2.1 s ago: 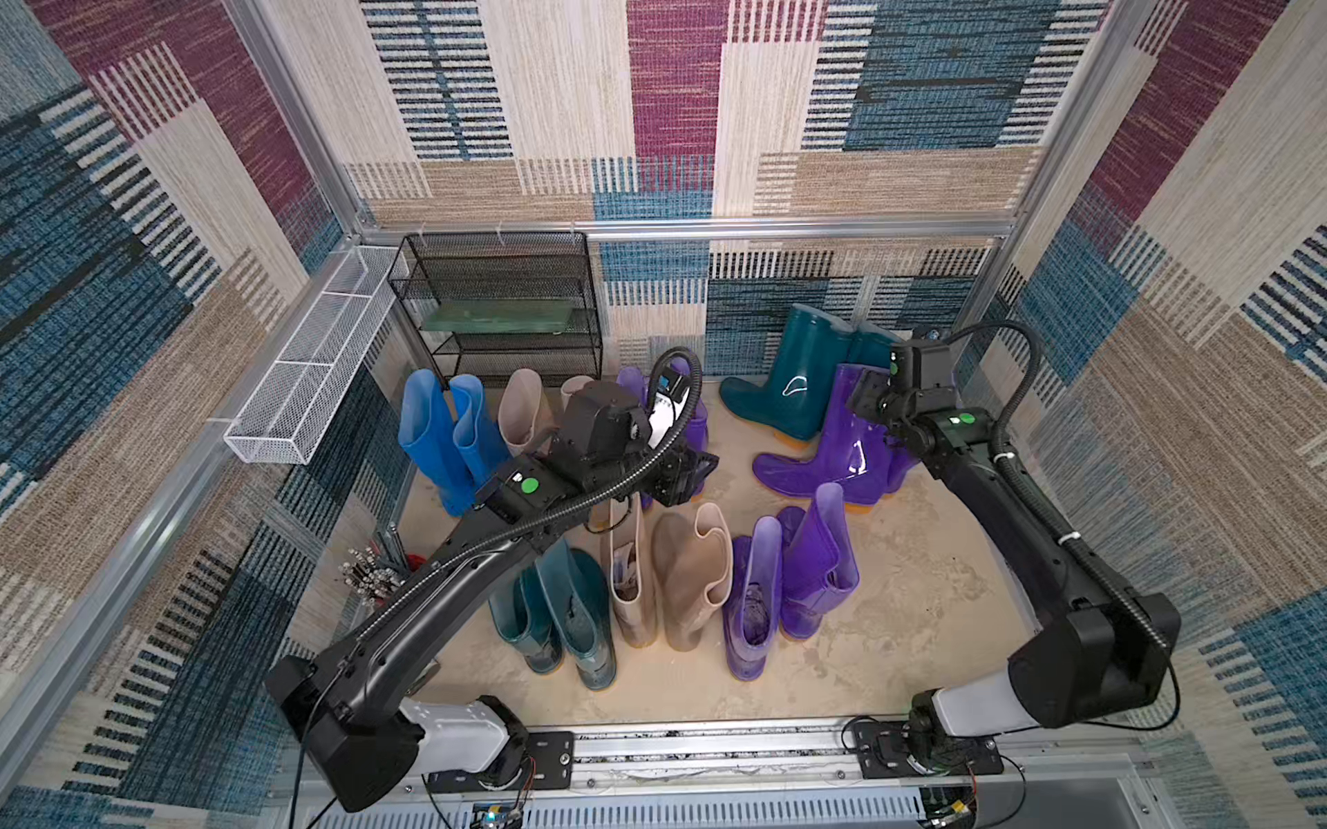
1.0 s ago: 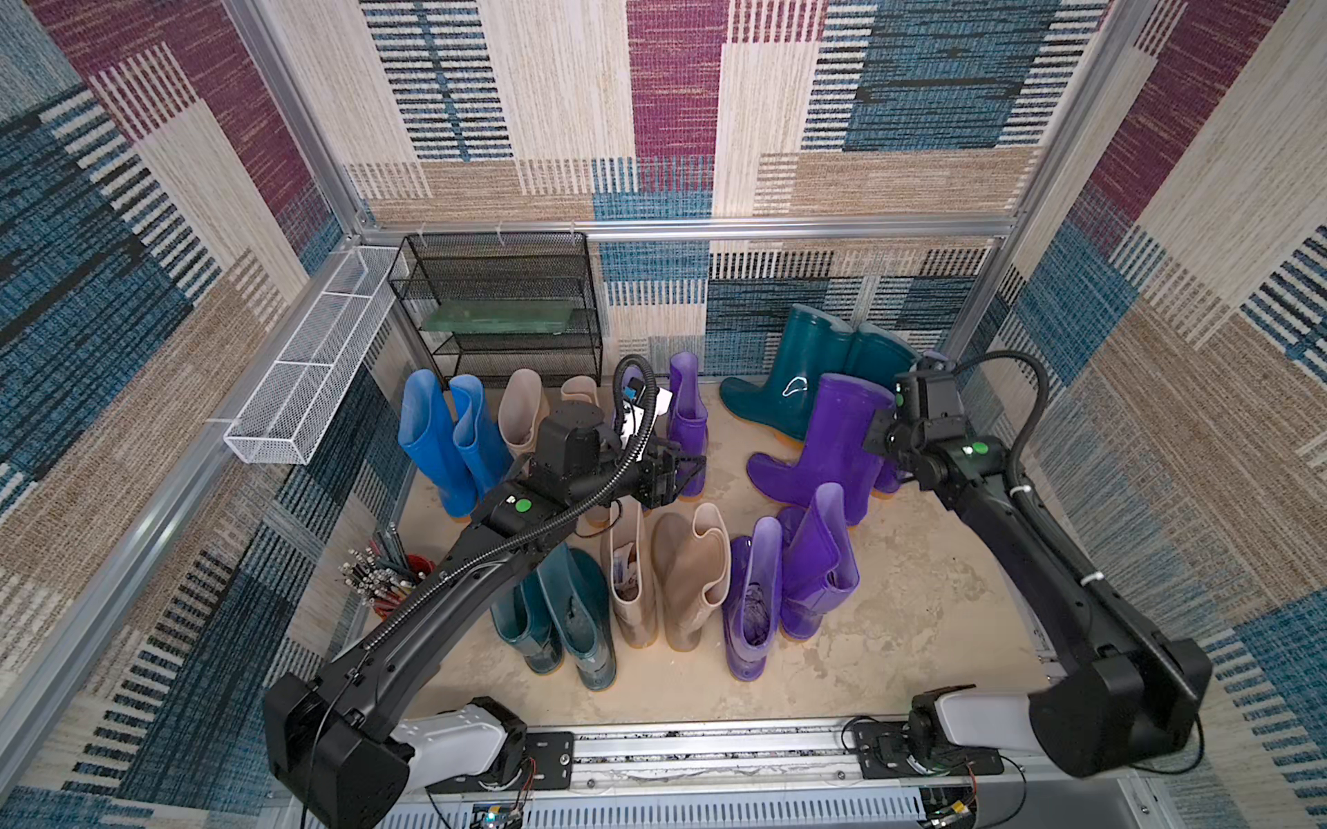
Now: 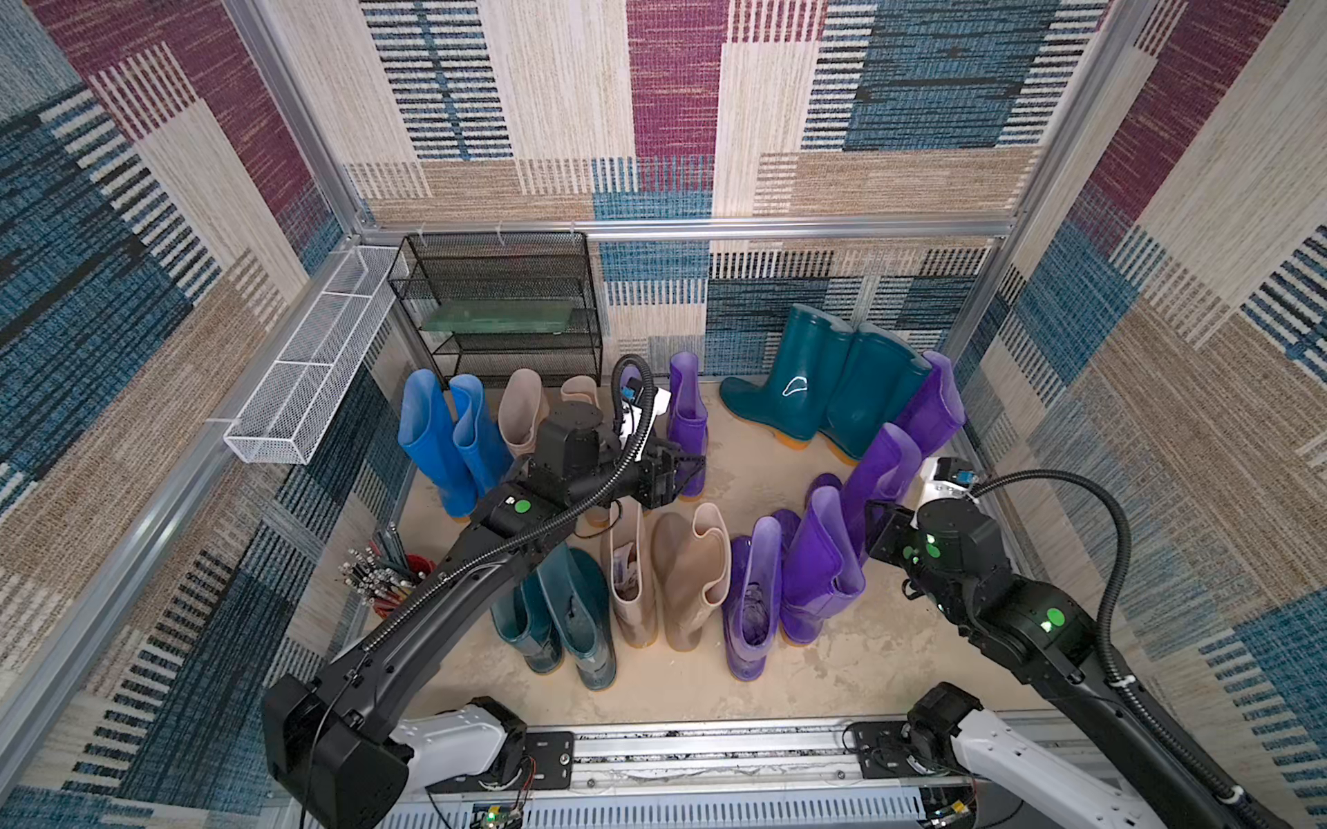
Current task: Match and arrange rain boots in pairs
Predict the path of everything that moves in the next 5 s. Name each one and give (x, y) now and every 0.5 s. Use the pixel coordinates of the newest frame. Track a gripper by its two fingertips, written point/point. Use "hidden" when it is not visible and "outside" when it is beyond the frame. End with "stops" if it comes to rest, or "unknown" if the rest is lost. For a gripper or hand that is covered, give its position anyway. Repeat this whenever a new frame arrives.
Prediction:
dark teal boot: (792, 379) (792, 379) (792, 379) (792, 379) (791, 380) (770, 393) (748, 411) stops
robot's left gripper: (679, 448)/(703, 461) (676, 447)/(701, 461) (673, 444)/(698, 459) (674, 445)/(700, 460) (657, 438)/(685, 452) (647, 431)/(674, 444) stops
robot's right gripper: (865, 504)/(885, 511) (858, 473)/(907, 486) (886, 383)/(935, 395) (824, 315)/(862, 318) (823, 329)/(844, 330) (805, 340)/(809, 340) (751, 377)/(755, 376) (734, 397)/(740, 396) (790, 342)/(840, 336) (838, 354)/(886, 346) (824, 351)/(827, 351)

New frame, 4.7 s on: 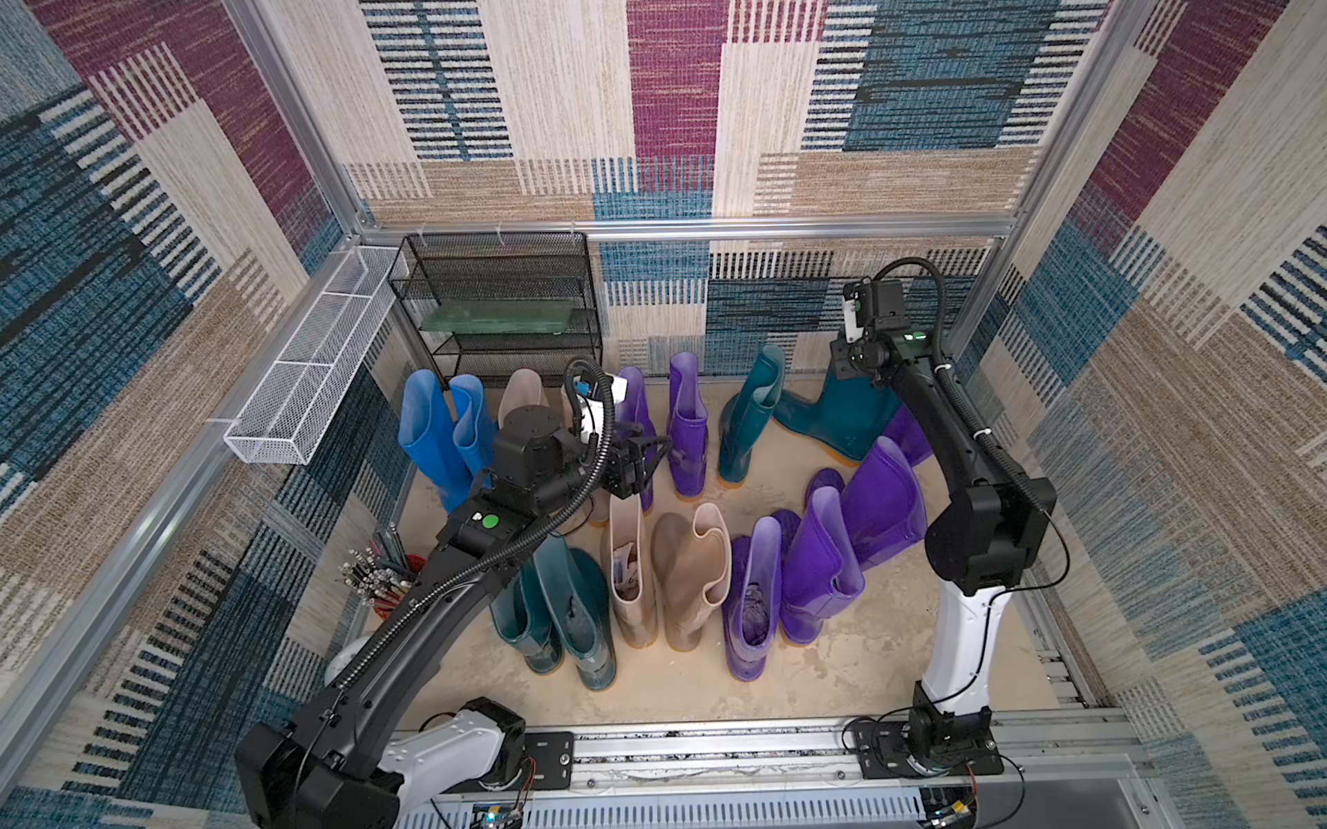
dark teal boot: (850, 402) (850, 402) (850, 402) (850, 402) (850, 402) (852, 402) (836, 399) (793, 404) (778, 412) (782, 416) (787, 420)
robot's left gripper: (641, 428)/(669, 440) (641, 428)/(668, 441) (638, 425)/(666, 438) (611, 411)/(639, 422) stops
robot's right gripper: (846, 356)/(861, 353) (803, 346)/(807, 346) (841, 364)/(892, 353) (860, 365)/(870, 363) (832, 354)/(836, 353) (864, 360)/(916, 352) (857, 361)/(860, 360) (796, 376)/(799, 375) (776, 392)/(779, 391) (793, 387)/(837, 384) (875, 451)/(930, 463)

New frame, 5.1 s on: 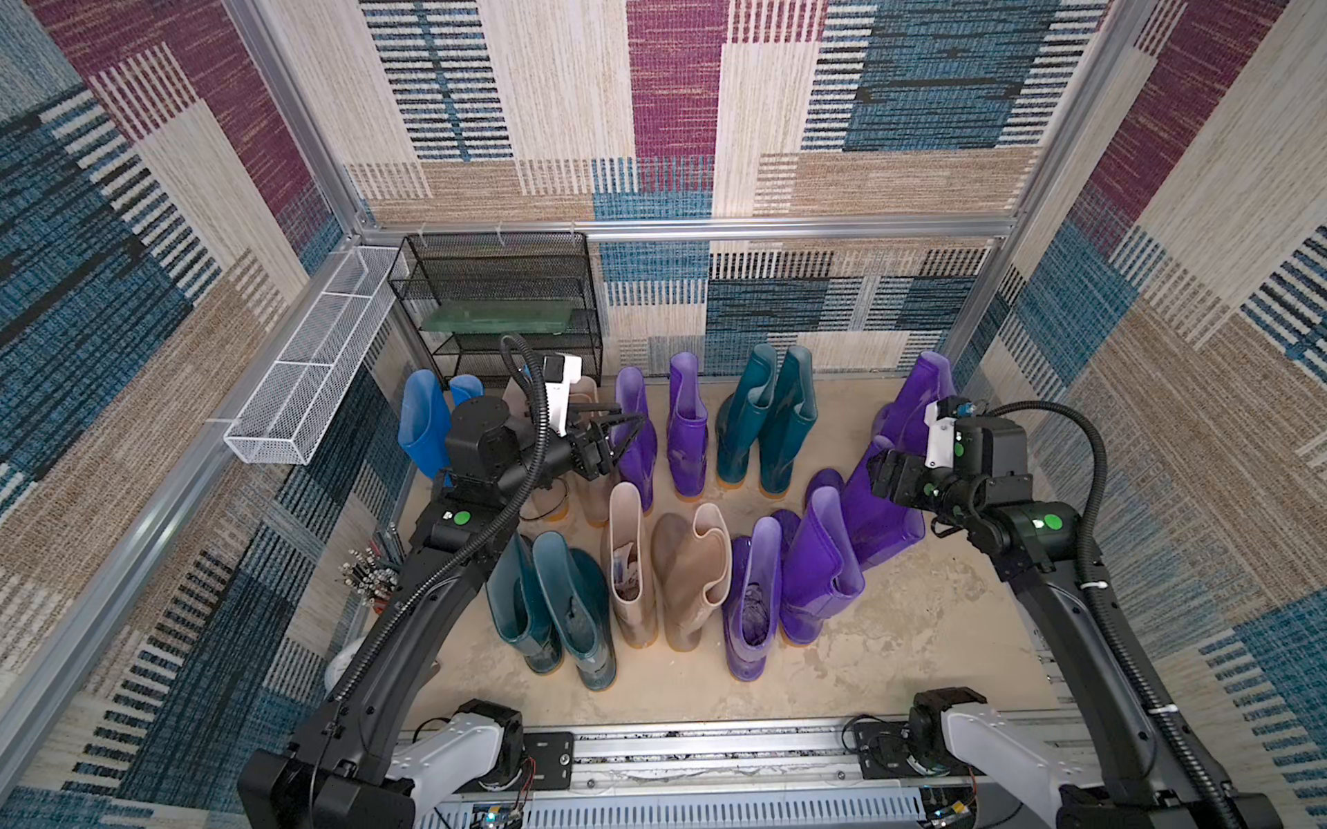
tall dark purple boot: (879, 504) (863, 481) (840, 417) (846, 412) stops
tall dark purple boot: (914, 423) (914, 423) (914, 423) (914, 423) (914, 423) (909, 420) (897, 413) (890, 407) stops
robot's left gripper: (619, 407)/(642, 417) (620, 408)/(643, 417) (622, 410)/(645, 418) (621, 410)/(645, 419) (622, 410)/(645, 419) (622, 410)/(646, 419) (623, 410)/(646, 419) (623, 411)/(646, 419) (596, 427)/(625, 433) (564, 565)/(592, 568) (566, 586)/(580, 587)
robot's right gripper: (869, 462)/(921, 473) (878, 451)/(879, 451) (856, 376)/(859, 377) (840, 367)/(854, 369) (936, 368)/(989, 384) (924, 376)/(964, 391) (883, 353)/(886, 354) (886, 363)/(921, 370) (812, 386)/(860, 387) (745, 559)/(798, 546) (741, 562)/(790, 552)

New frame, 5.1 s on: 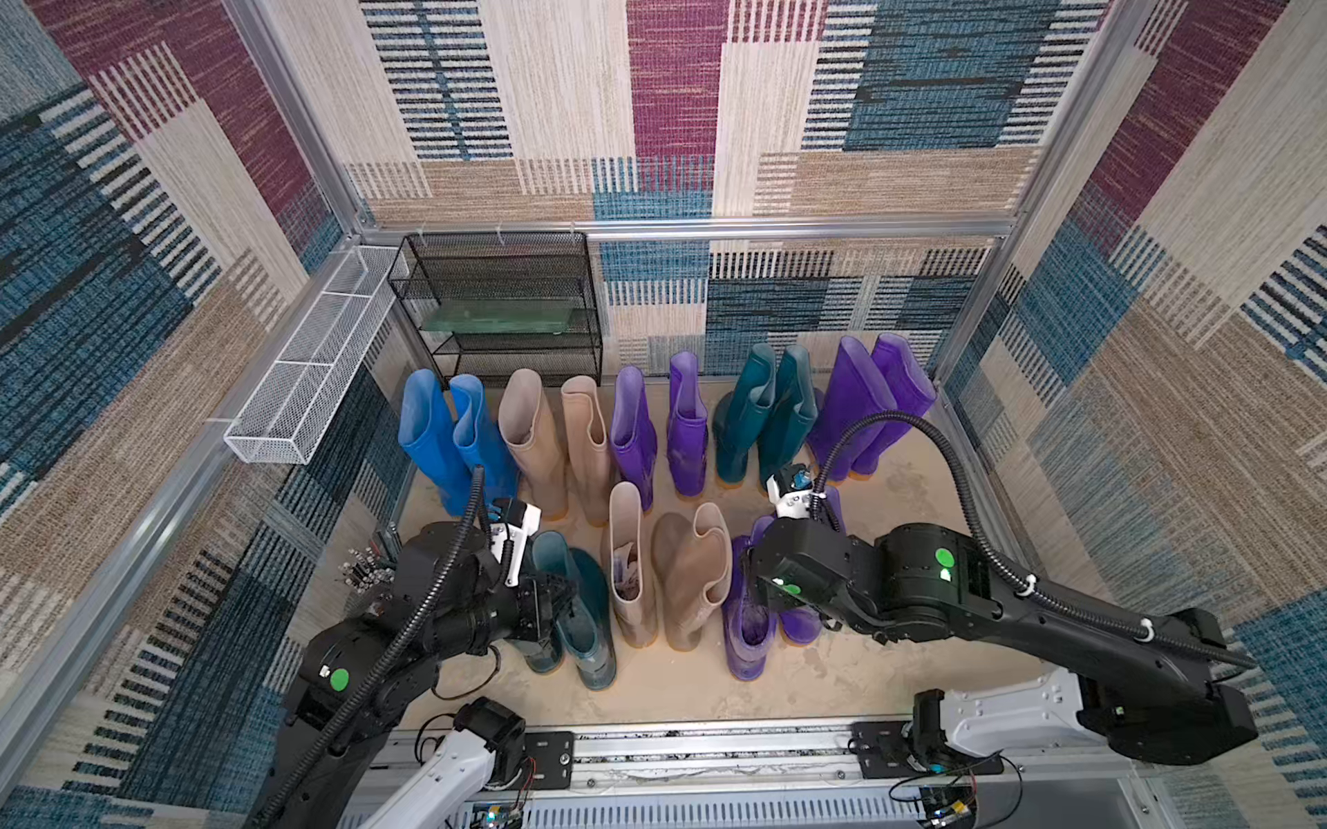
light purple boot: (753, 599) (753, 599) (758, 599) (757, 601) (755, 603) (760, 600) (768, 596) (780, 585) (809, 554) stops
light purple boot: (813, 566) (813, 566) (813, 566) (814, 567) (815, 570) (817, 567) (819, 564) (828, 557) (858, 538) stops
robot's left gripper: (568, 585)/(578, 585) (564, 572)/(575, 573) (535, 565)/(555, 567) (530, 579)/(553, 581) (541, 579)/(543, 580) (548, 579)/(550, 579) (553, 578)/(555, 578) stops
robot's right gripper: (741, 559)/(794, 549) (768, 556)/(835, 543) (779, 547)/(806, 541) (778, 538)/(781, 537) (781, 522)/(812, 517) (778, 534)/(843, 520) (765, 558)/(810, 543) (808, 525)/(811, 525) (840, 499)/(845, 499) (791, 479)/(832, 473) (666, 539)/(722, 516)

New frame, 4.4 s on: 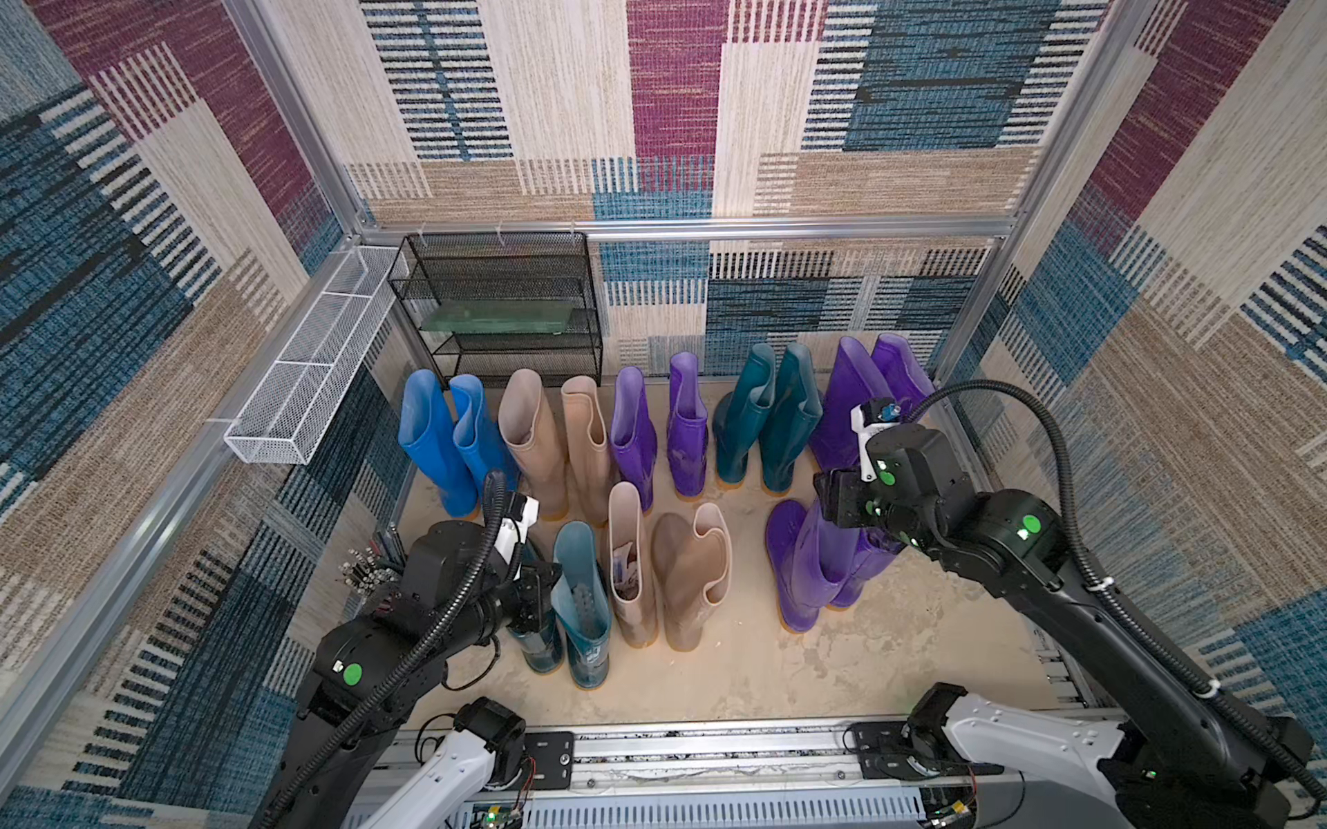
beige boot: (630, 568) (630, 568) (630, 568) (630, 568) (635, 565) (695, 560) (716, 553) stops
beige boot: (693, 574) (689, 574) (686, 574) (678, 574) (678, 576) (739, 568) (755, 566) stops
grey-teal boot: (581, 603) (579, 603) (577, 603) (576, 603) (576, 603) (603, 587) (636, 567) (640, 562) (624, 562) (661, 555) (632, 570)
robot's left gripper: (558, 568)/(561, 568) (555, 570)/(558, 570) (555, 571)/(557, 572) (554, 573)/(556, 573) (556, 569)/(558, 570) (588, 550)/(590, 551) (626, 526)/(628, 527) (621, 522)/(623, 522) (602, 512)/(604, 512) (641, 513)/(643, 513) (597, 511)/(628, 512)
robot's right gripper: (813, 480)/(854, 477) (667, 536)/(721, 513) (692, 549)/(746, 532) (630, 546)/(681, 532) (666, 530)/(667, 529) (735, 526)/(740, 526) (756, 526)/(761, 526) (751, 519)/(755, 519) (754, 518)/(758, 519) (748, 516)/(767, 517) (738, 497)/(780, 496)

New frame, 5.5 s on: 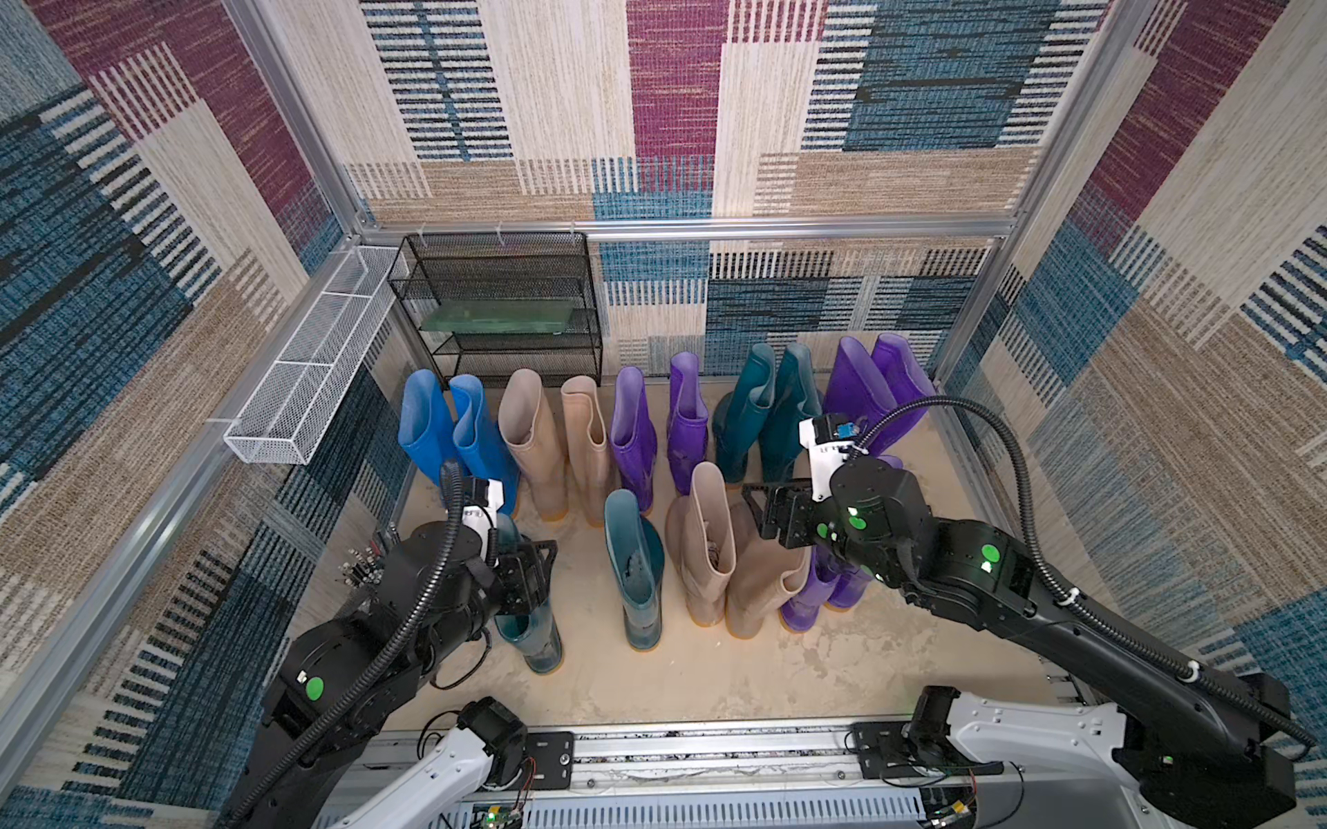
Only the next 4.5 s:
grey-teal boot: (525, 605) (543, 601) (594, 590) stops
robot's left gripper: (519, 547)/(556, 545) (566, 557)/(568, 557) (623, 548)/(625, 548) (580, 515)/(635, 543) (502, 499)/(573, 515) (453, 493)/(523, 486) (477, 525)/(532, 512) (495, 518)/(548, 514) (501, 511)/(552, 509) (500, 501)/(550, 498)
robot's right gripper: (745, 488)/(790, 484) (762, 488)/(805, 483) (827, 459)/(873, 464) (902, 434)/(968, 453) (922, 425)/(994, 438) (991, 413)/(1061, 432) (913, 470)/(965, 476) (886, 499)/(936, 504) (879, 479)/(929, 485) (868, 469)/(917, 476)

